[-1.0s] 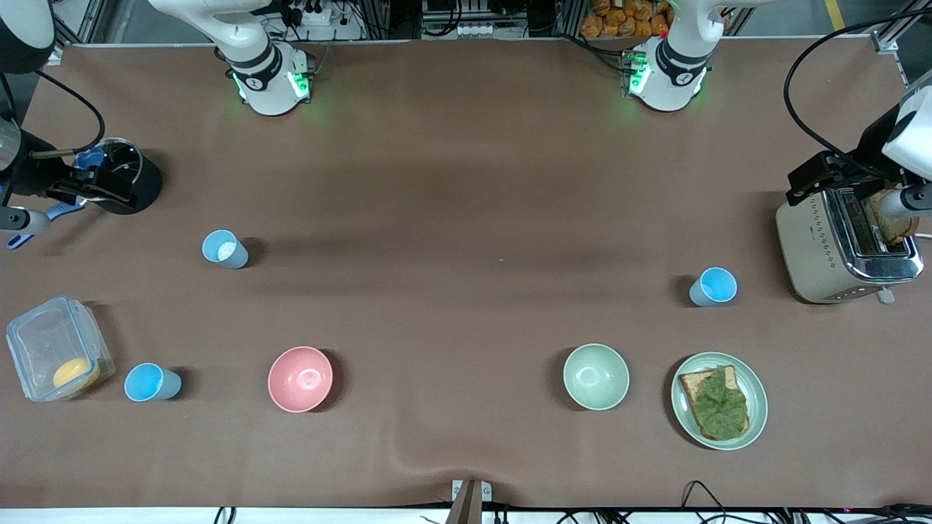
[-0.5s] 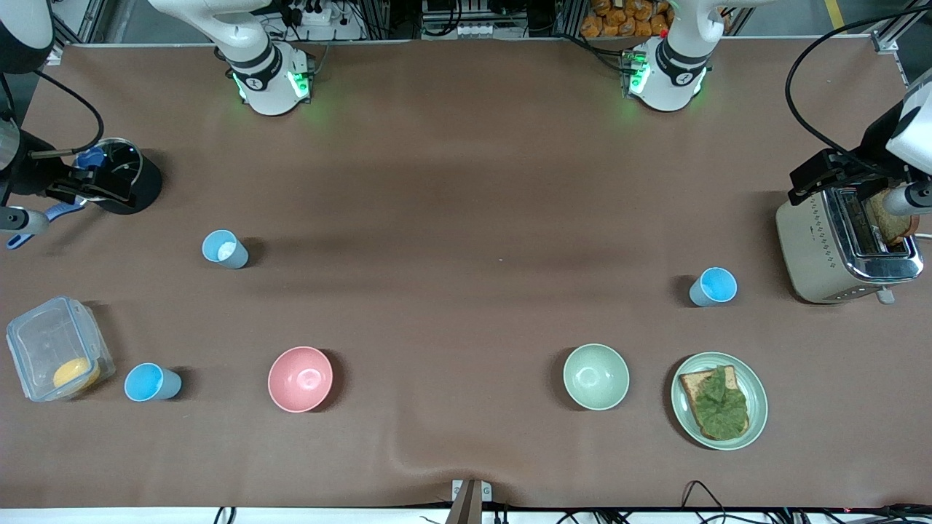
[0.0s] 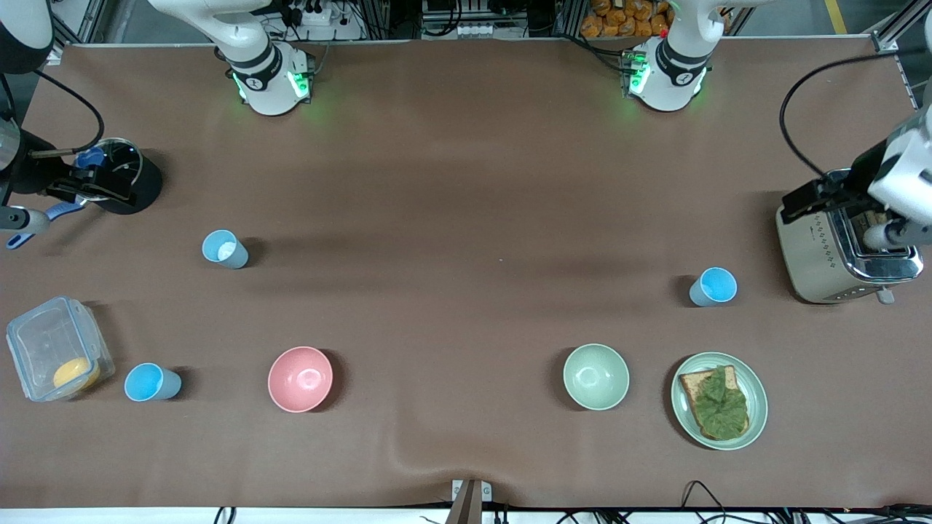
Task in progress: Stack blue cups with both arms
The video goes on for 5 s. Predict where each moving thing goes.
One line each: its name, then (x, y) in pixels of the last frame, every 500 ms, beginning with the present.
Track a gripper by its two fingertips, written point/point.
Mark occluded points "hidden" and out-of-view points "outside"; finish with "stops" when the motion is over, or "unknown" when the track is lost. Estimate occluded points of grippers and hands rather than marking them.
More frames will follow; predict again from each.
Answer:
pale blue cup: (224, 249) (224, 249) (224, 249) (224, 249) (224, 249) (224, 249) (224, 246) (234, 245) (318, 246) (404, 248) (455, 250)
bright blue cup: (714, 287) (714, 287) (714, 287) (714, 287) (714, 285) (714, 282) (716, 292) (721, 294) (680, 293) (638, 292) (593, 291)
robot's left gripper: (784, 221)/(843, 215) (764, 267)/(813, 260) (741, 282)/(784, 275) (727, 287)/(766, 279) (718, 283)/(754, 277) (726, 284)/(734, 283) (732, 293)/(734, 293) (738, 296)/(739, 296) (719, 293)/(720, 293) (656, 290)/(658, 290) (607, 289)/(609, 289)
robot's right gripper: (78, 198)/(133, 201) (82, 201)/(137, 202) (113, 228)/(158, 231) (154, 244)/(194, 246) (170, 250)/(208, 251) (179, 247)/(212, 248) (206, 241)/(209, 242) (217, 239)/(219, 239) (299, 239)/(301, 239) (406, 236)/(408, 236) (444, 240)/(446, 241)

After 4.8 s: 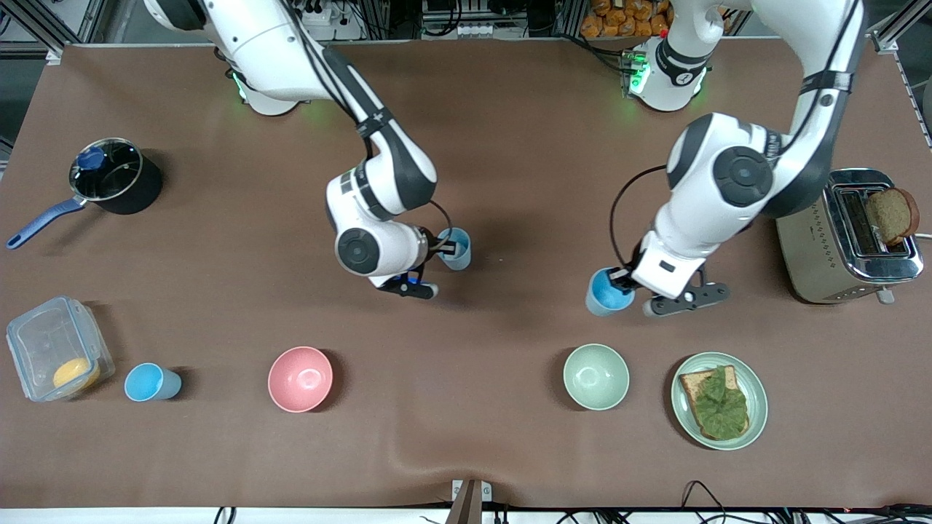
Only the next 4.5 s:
bright blue cup: (609, 291) (560, 291) (534, 292) (483, 266) (456, 255) (452, 244) stops
robot's left gripper: (624, 291)/(625, 291) (571, 286)/(572, 286) (545, 288)/(547, 287) (495, 259)/(497, 258) (470, 247)/(471, 246) (463, 231)/(464, 231) (466, 233)/(468, 232) (465, 260)/(490, 245) (638, 298)/(682, 274) (767, 267)/(817, 251)
robot's right gripper: (440, 241)/(442, 242) (441, 242)/(449, 243) (419, 239)/(455, 245) (335, 248)/(377, 256) (240, 257)/(284, 262) (179, 255)/(223, 258) (118, 232)/(168, 233) (78, 198)/(134, 200) stops

